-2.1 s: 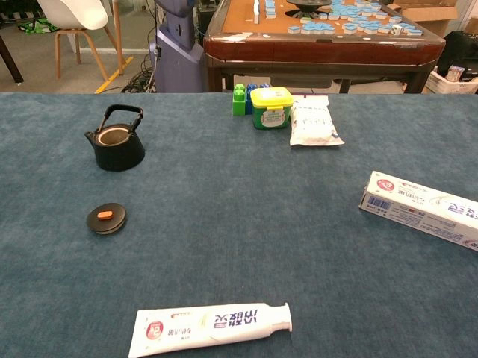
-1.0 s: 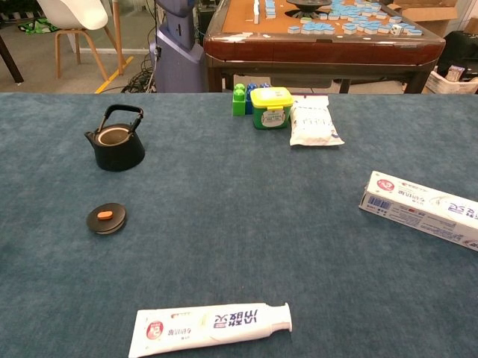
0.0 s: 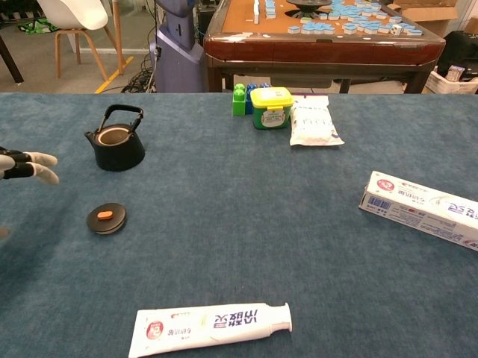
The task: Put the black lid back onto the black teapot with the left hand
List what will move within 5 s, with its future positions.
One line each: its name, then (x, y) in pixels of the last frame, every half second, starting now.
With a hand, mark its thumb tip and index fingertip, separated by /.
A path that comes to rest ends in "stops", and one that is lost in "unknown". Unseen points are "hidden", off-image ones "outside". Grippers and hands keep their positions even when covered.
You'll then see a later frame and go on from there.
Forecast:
left robot hand: (8, 232)/(58, 182) (43, 231)/(89, 183) (62, 236)/(107, 187) (80, 240)/(123, 192) (88, 240)/(129, 195) (87, 236)/(127, 196) (84, 236)/(124, 198) (83, 238)/(121, 200) (84, 239)/(119, 204) stops

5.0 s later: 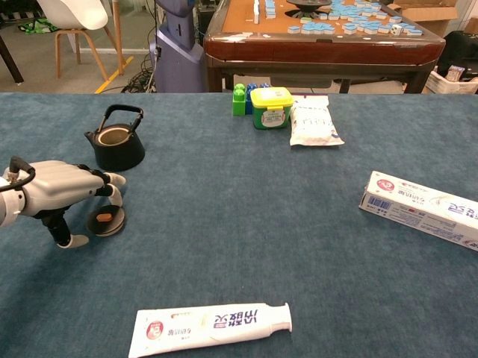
black teapot lid with orange knob: (105, 221) (104, 223) (102, 226) (100, 226) (97, 223) (91, 212) (87, 188) (95, 155) (105, 128) (107, 117) (109, 108)
left robot hand: (87, 239)/(118, 206) (88, 239)/(117, 208) (85, 240)/(114, 211) (83, 241)/(113, 212) (81, 238)/(111, 208) (74, 228)/(106, 197) (69, 204)/(102, 173) (77, 169)/(111, 142) (87, 139)/(119, 116) (91, 127)/(122, 106) (93, 117)/(123, 98)

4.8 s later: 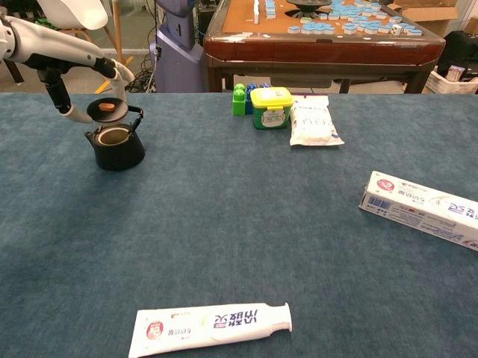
black teapot lid with orange knob: (108, 110) (111, 104) (117, 105) (119, 106) (114, 107) (113, 110) (118, 112) (119, 112) (118, 111) (115, 124) (112, 131)
left robot hand: (92, 120)/(122, 101) (96, 113)/(125, 95) (102, 113)/(130, 96) (105, 114)/(132, 98) (101, 115)/(127, 99) (99, 118)/(126, 102) (103, 119)/(130, 104) (105, 119)/(132, 104) (104, 118)/(130, 102) (101, 118)/(129, 105) (99, 118)/(130, 103)

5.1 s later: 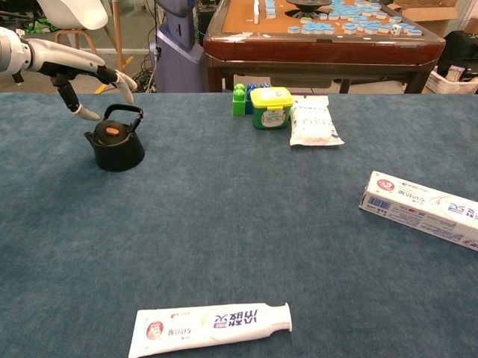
left robot hand: (99, 118)/(131, 102) (90, 119)/(124, 102) (91, 128)/(122, 107) (85, 132)/(116, 111) (86, 138)/(115, 118) (88, 141)/(116, 122) (83, 143)/(111, 124) (82, 145)/(109, 125) (80, 145)/(107, 126) (77, 147)/(103, 128) (75, 150)/(101, 132)

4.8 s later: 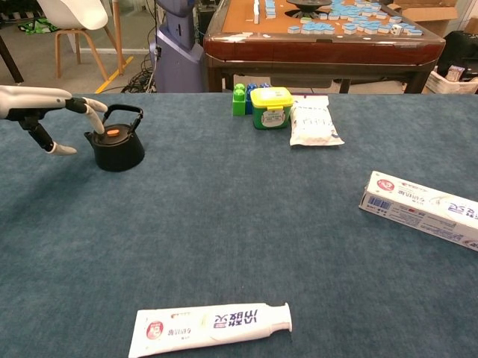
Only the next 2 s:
left robot hand: (75, 151)/(101, 133) (75, 149)/(102, 130) (56, 141)/(89, 117) (28, 132)/(68, 99) outside

